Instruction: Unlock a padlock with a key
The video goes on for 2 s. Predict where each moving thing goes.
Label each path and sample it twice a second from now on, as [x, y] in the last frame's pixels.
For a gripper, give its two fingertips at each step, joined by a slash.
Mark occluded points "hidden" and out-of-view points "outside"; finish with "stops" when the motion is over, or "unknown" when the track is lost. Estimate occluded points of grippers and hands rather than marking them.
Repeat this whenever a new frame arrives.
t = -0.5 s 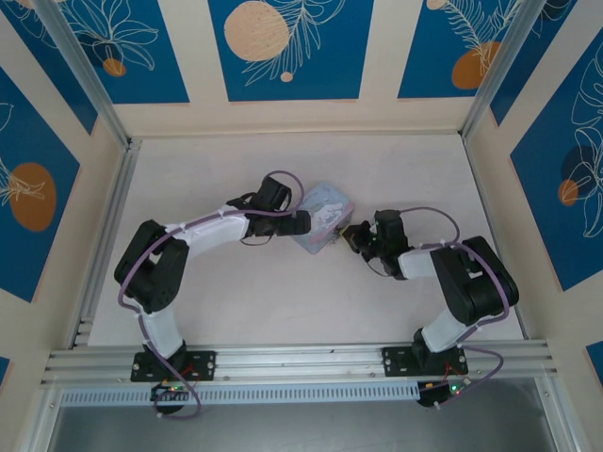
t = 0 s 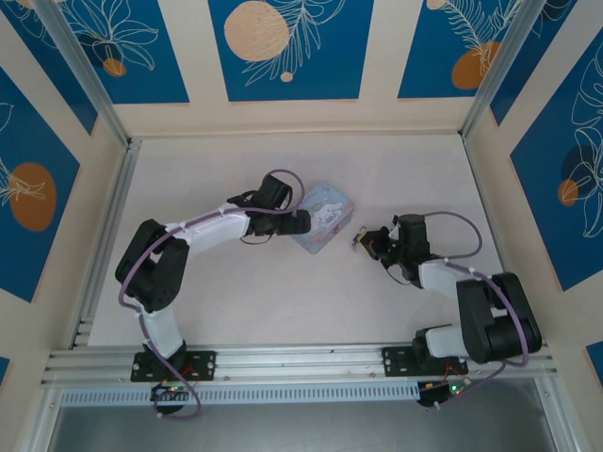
small blue padlock with keys: [361, 236] [375, 272] stops
robot's left gripper: [273, 225]/[304, 223] [258, 224]/[291, 222] [188, 206]/[226, 205] [163, 216]/[199, 216] [172, 222]/[205, 221]
robot's right gripper: [368, 237]/[368, 237] [386, 252]/[398, 272] [410, 204]/[435, 228] [400, 214]/[433, 223] [394, 211]/[425, 215]

